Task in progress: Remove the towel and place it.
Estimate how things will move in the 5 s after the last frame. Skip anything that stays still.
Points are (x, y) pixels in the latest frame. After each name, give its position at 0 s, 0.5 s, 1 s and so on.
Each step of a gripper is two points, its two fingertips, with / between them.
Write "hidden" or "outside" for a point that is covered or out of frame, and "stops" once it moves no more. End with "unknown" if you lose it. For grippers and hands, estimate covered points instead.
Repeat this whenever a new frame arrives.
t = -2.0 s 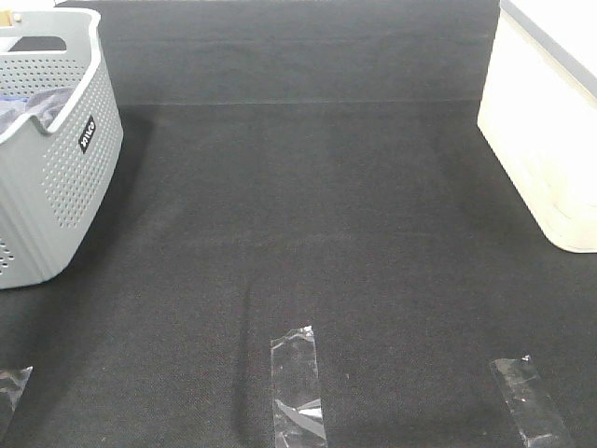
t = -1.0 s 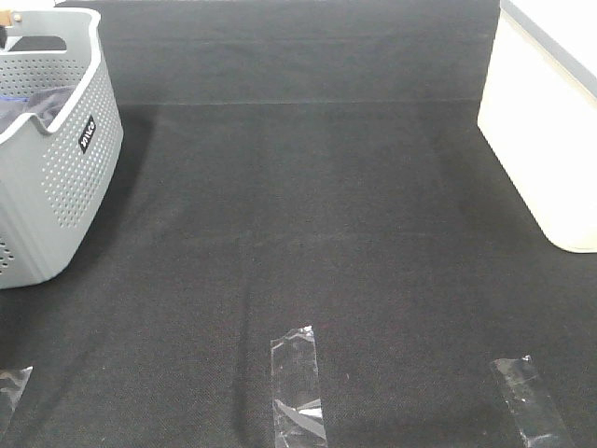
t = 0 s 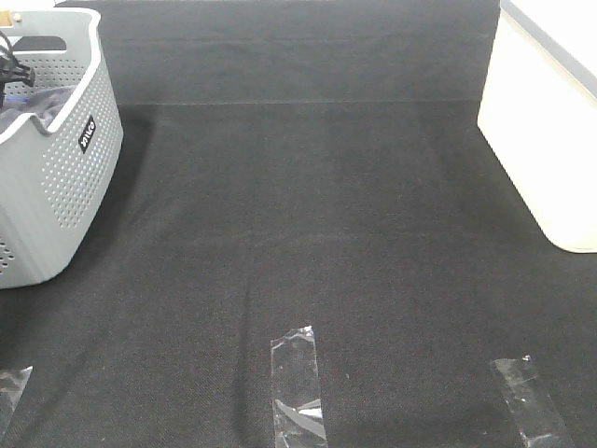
grey towel: (28, 110) (28, 110) (25, 98) (31, 63) (73, 56) (123, 73) (197, 98) (210, 96) (216, 94) (221, 92) (228, 92)
right gripper: outside outside outside outside outside outside (514, 244)/(526, 230) (421, 190)/(437, 177) (354, 178)/(374, 159) (315, 183)/(335, 162) (309, 178)/(317, 170)

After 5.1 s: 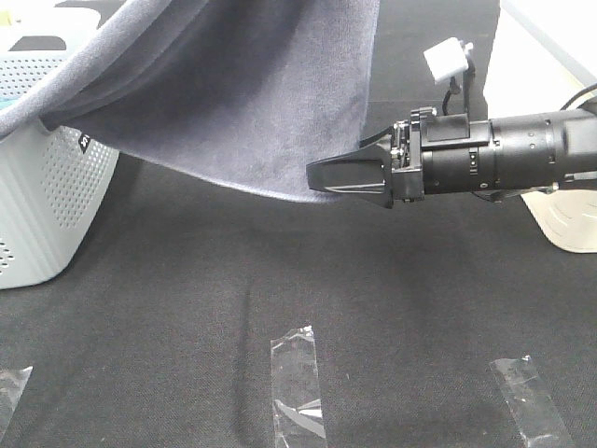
grey towel: (229, 91) (236, 91) (230, 80) (231, 70) (283, 85) (316, 103) (313, 111) (311, 77) (309, 60) (318, 76) (327, 93)
right gripper: (307, 176)/(312, 172) (313, 154)/(316, 151) outside outside outside outside outside outside outside outside outside

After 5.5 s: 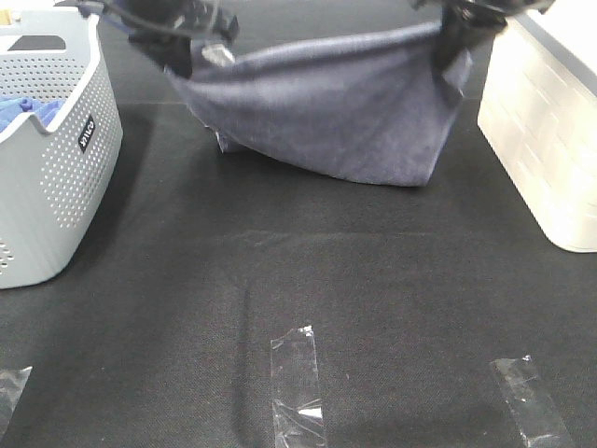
grey towel: (336, 108) (335, 154) (322, 229) (322, 304) (317, 308) stops
left gripper: (180, 78)/(187, 78) (155, 149)/(164, 149) (129, 280)/(140, 280) (112, 446)/(121, 446) outside outside (87, 340)/(178, 356) (102, 176)/(182, 189) (132, 116)/(194, 121) (175, 133)/(224, 134) (174, 142)/(220, 141)
right gripper: (436, 70)/(441, 72) (475, 145)/(482, 147) (530, 285)/(539, 287) (552, 442)/(563, 445) (539, 446)/(562, 446) (514, 423)/(581, 424) (505, 292)/(568, 293) (470, 159)/(517, 160) (425, 102)/(463, 103) (391, 100)/(423, 100) (374, 132)/(403, 131)

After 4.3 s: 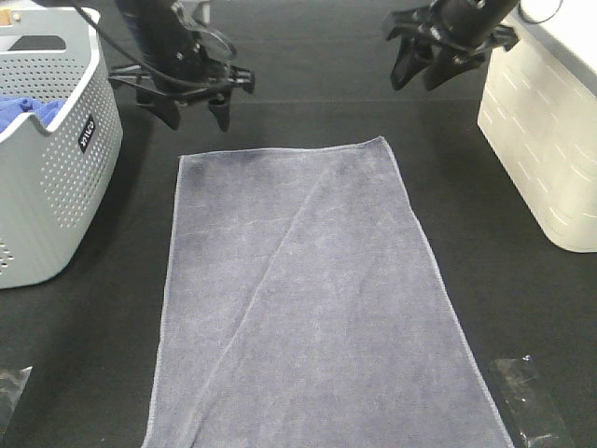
grey towel: (314, 310) (314, 310) (314, 310) (314, 310) (315, 308) (316, 307) (317, 307) (318, 306) (319, 296) (320, 284) (318, 279)
left gripper: (175, 130)/(225, 132) (174, 139)/(221, 139) (173, 142)/(219, 142) (173, 142)/(219, 142) (174, 140)/(220, 140) (183, 147)/(218, 147) (194, 156)/(214, 156) (205, 162)/(211, 162) (204, 121)/(209, 121) (207, 88)/(212, 88) (203, 72)/(208, 72)
right gripper: (396, 90)/(429, 90) (380, 121)/(409, 121) (373, 147)/(390, 148) (379, 155)/(385, 155) (393, 145)/(398, 145) (401, 140)/(405, 140) (405, 137)/(410, 137) (409, 133)/(414, 133) (408, 113)/(413, 113) (403, 85)/(408, 85) (393, 84)/(399, 84)

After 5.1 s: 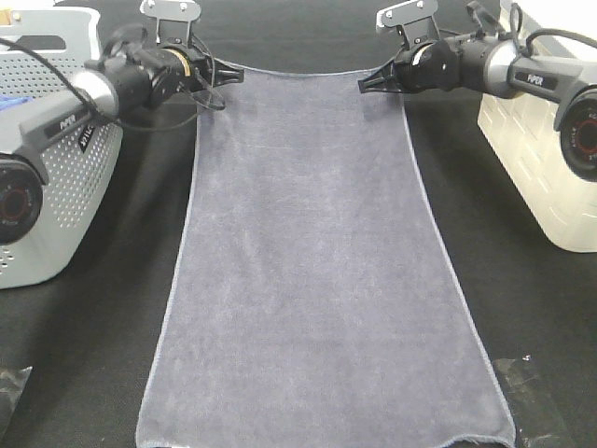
left gripper: (201, 71)/(207, 71) (209, 90)/(215, 90) (213, 101)/(224, 101) (214, 95)/(227, 93) (210, 73)/(221, 72) (214, 95)/(225, 94) (213, 126)/(226, 126) (211, 58)/(228, 58) (213, 6)/(235, 7) outside outside
right gripper: (392, 86)/(397, 86) (388, 96)/(393, 96) (380, 105)/(389, 105) (377, 119)/(387, 120) (382, 111)/(392, 111) (383, 109)/(395, 109) (384, 115)/(396, 115) (385, 111)/(396, 110) (392, 56)/(415, 51) (419, 37)/(486, 26) (441, 13)/(517, 6)

